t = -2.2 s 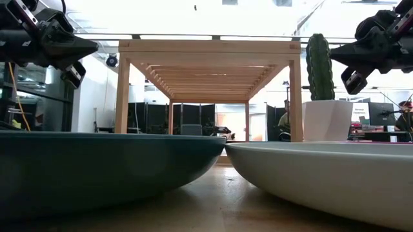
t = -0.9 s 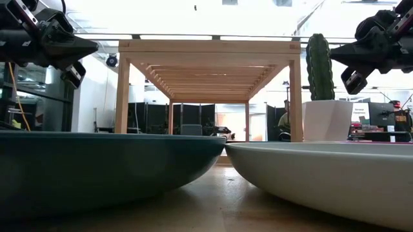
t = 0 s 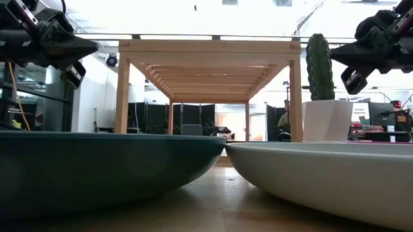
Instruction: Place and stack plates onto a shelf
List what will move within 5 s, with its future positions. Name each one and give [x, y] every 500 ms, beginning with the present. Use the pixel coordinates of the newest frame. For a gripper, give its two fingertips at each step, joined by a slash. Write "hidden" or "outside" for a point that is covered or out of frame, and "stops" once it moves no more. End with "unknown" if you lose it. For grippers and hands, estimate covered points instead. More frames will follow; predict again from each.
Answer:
magenta plate: [390, 146] [390, 146] [390, 146] [390, 146] [390, 146] [390, 146] [390, 146] [390, 146] [390, 146] [390, 146] [386, 88]
robot's right gripper: [330, 54]/[330, 54] [330, 54]/[330, 54] [330, 54]/[330, 54] [325, 54]/[325, 54] [320, 32]/[320, 32] outside outside/[398, 10] outside outside outside [399, 66]/[399, 66]

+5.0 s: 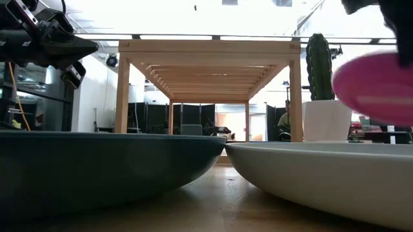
magenta plate: [386, 88] [288, 16] [203, 41] hidden hidden hidden hidden hidden hidden hidden hidden
robot's left gripper: [97, 48]/[97, 48] [97, 48]/[97, 48] [97, 48]/[97, 48] [97, 48]/[97, 48] [97, 48]/[97, 48] [97, 48]/[97, 48] [97, 48]/[97, 48] [97, 48]/[97, 48] [97, 48]/[97, 48] [103, 20]/[103, 20] [109, 6]/[107, 0]
robot's right gripper: [399, 66]/[399, 66] outside [220, 50]/[220, 50] [220, 74]/[220, 74] [220, 74]/[220, 74] [221, 75]/[219, 73] [237, 35]/[234, 39] outside/[313, 1] outside outside outside

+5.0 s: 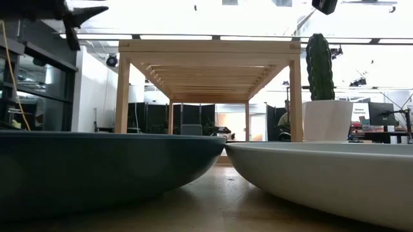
salmon pink plate: hidden hidden hidden hidden hidden hidden hidden [29, 122] [47, 55] hidden [186, 5]
robot's left gripper: [109, 6]/[107, 0] [114, 14]/outside [84, 78]/[79, 71] [90, 109]/[83, 108] [86, 127]/[70, 126] [78, 142]/[59, 141] [68, 144]/[62, 144] [49, 127]/[49, 127] [68, 69]/[68, 69] outside [177, 16]/[177, 16]
robot's right gripper: outside outside outside outside/[293, 1] outside/[297, 7] stops

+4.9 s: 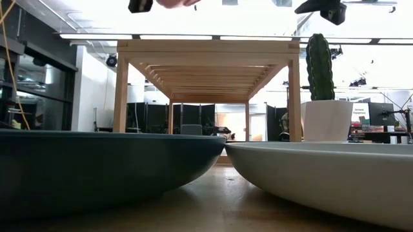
salmon pink plate: [179, 1] [217, 23] [216, 27] [213, 28] [211, 30] [209, 30] [209, 30] [208, 31] [202, 34] stops
robot's left gripper: [174, 10]/[174, 10] [180, 39]/[181, 39] [180, 44]/[181, 43] [178, 49]/[181, 46] outside outside outside stops
robot's right gripper: outside/[296, 10] outside/[296, 11] outside/[296, 11] outside/[296, 11] outside/[283, 0] outside outside [249, 23]/[249, 23] [262, 11]/[262, 11] outside [330, 8]/[330, 8]

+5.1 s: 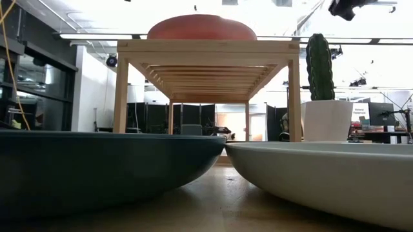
dark teal plate: [94, 169] [94, 169] [94, 169] [94, 169] [94, 169] [92, 169] [86, 169] stops
white plate: [341, 179] [341, 179] [341, 179] [341, 179] [341, 179] [339, 179] [334, 181] stops
robot's right gripper: [335, 14]/[335, 14] [401, 33]/[401, 33] outside outside outside outside outside outside outside [231, 40]/[231, 40] [234, 66]/[234, 66]

